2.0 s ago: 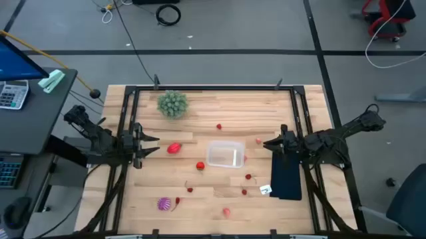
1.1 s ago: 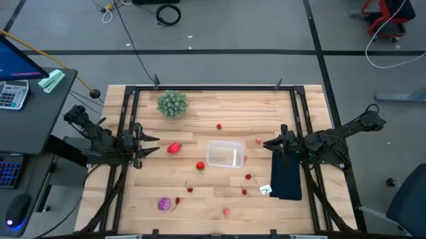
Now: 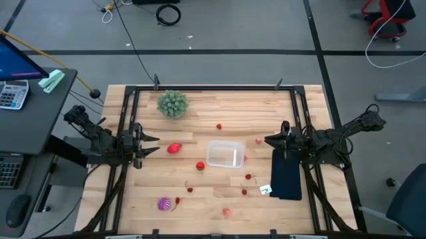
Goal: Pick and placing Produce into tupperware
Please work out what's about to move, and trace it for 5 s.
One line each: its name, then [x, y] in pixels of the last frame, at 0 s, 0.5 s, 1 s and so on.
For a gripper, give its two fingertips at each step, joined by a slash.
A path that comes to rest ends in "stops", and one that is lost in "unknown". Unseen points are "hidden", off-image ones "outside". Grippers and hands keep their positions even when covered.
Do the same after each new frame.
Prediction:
robot's left gripper: [159, 139]/[159, 147] [159, 139]/[159, 147] [159, 137]/[159, 145] [148, 109]/[153, 115] [149, 110]/[153, 116] [149, 110]/[156, 119] [159, 129]/[162, 140] [168, 139]/[171, 151] [174, 144]/[176, 157] [174, 141]/[176, 153] [175, 141]/[178, 153]
robot's right gripper: [264, 141]/[264, 138] [261, 144]/[261, 141] [260, 140]/[260, 139] [266, 125]/[267, 123] [261, 130]/[262, 129] [259, 132]/[263, 126] stops

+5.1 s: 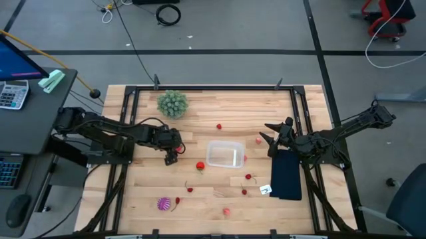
red oblong toy fruit: [174, 148] [175, 149] [176, 149] [181, 149] [200, 150] [218, 150] [225, 151] stops
robot's left gripper: [175, 141]/[178, 153] [174, 143]/[177, 154] [176, 144]/[179, 154] [184, 143]/[186, 152] [202, 136]/[204, 146] [221, 140]/[223, 150] [222, 141]/[224, 150] [225, 138]/[227, 148] [233, 117]/[236, 129] [209, 95]/[213, 105] [174, 104]/[176, 112]
robot's right gripper: [259, 132]/[265, 124] [259, 132]/[265, 124] [259, 132]/[265, 124] [259, 132]/[265, 124] [259, 132]/[265, 124] [259, 132]/[265, 124] [260, 133]/[265, 125] [262, 134]/[267, 127] [259, 141]/[265, 135] [258, 143]/[264, 138] [255, 143]/[260, 139]

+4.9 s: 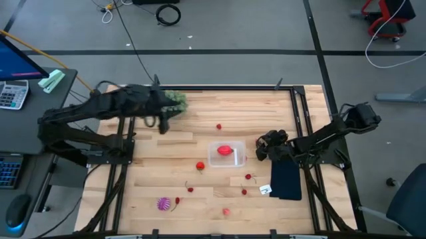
small pink peach: [258, 141] hidden hidden hidden hidden [232, 145] hidden hidden hidden hidden [229, 161]
robot's left gripper: [180, 104]/[182, 111] [154, 105]/[155, 112] [150, 104]/[151, 111] [149, 106]/[150, 112] stops
robot's right gripper: [256, 143]/[261, 139] [254, 143]/[258, 140] [255, 143]/[257, 141] [253, 144]/[255, 142] [244, 139]/[245, 137] [227, 147]/[229, 144] [224, 159]/[225, 154] [222, 156]/[225, 150] [221, 125]/[225, 119] [216, 127]/[220, 122] [216, 127]/[220, 122]

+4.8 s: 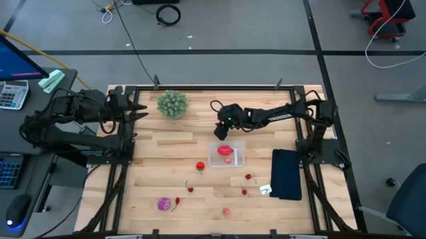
robot's left gripper: [148, 108]/[149, 113] [148, 108]/[149, 114] [148, 108]/[149, 113] [148, 108]/[149, 113] [147, 110]/[148, 115] [145, 113]/[147, 118] [152, 116]/[154, 120] [162, 118]/[164, 122] [178, 136]/[179, 141] [189, 157]/[189, 162] [196, 168]/[196, 173]
robot's right gripper: [216, 125]/[220, 119] [216, 130]/[220, 125] [217, 129]/[219, 126] [215, 125]/[217, 122] [215, 156]/[216, 152] [225, 159]/[226, 155] [227, 161]/[230, 156] [226, 160]/[229, 154] [227, 152]/[229, 146] [230, 149]/[232, 143] [230, 149]/[233, 143]

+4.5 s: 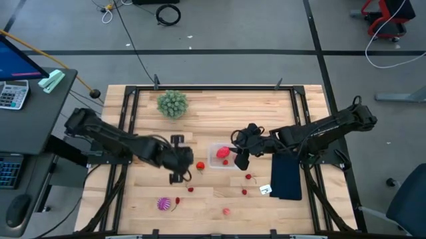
robot's left gripper: [189, 157]/[189, 162] [196, 168]/[196, 173] [201, 170]/[200, 175] [204, 172]/[203, 177] [204, 173]/[203, 177] [204, 171]/[204, 176] [204, 170]/[203, 175] [204, 169]/[204, 169] [207, 165]/[207, 165] [218, 155]/[218, 155] [220, 155]/[220, 156]

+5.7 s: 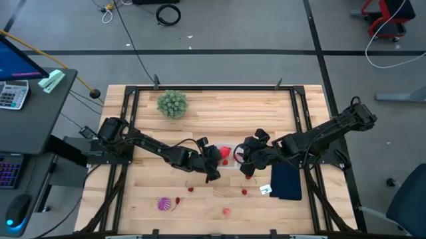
robot's left gripper: [220, 153]/[221, 156] [220, 151]/[221, 155] [220, 146]/[221, 150] [220, 143]/[221, 147] [219, 143]/[220, 146] [219, 142]/[220, 145] [219, 140]/[220, 143] [218, 141]/[219, 143] [215, 138]/[215, 140] [197, 126]/[198, 128] [177, 137]/[178, 139]
robot's right gripper: [238, 153]/[241, 147] [254, 157]/[256, 151] [251, 161]/[252, 155] [249, 160]/[250, 155] [247, 160]/[249, 154] [243, 161]/[246, 155] [243, 160]/[245, 157] [252, 156]/[252, 155] [240, 157]/[241, 155] [227, 163]/[228, 157] [234, 175]/[236, 168]

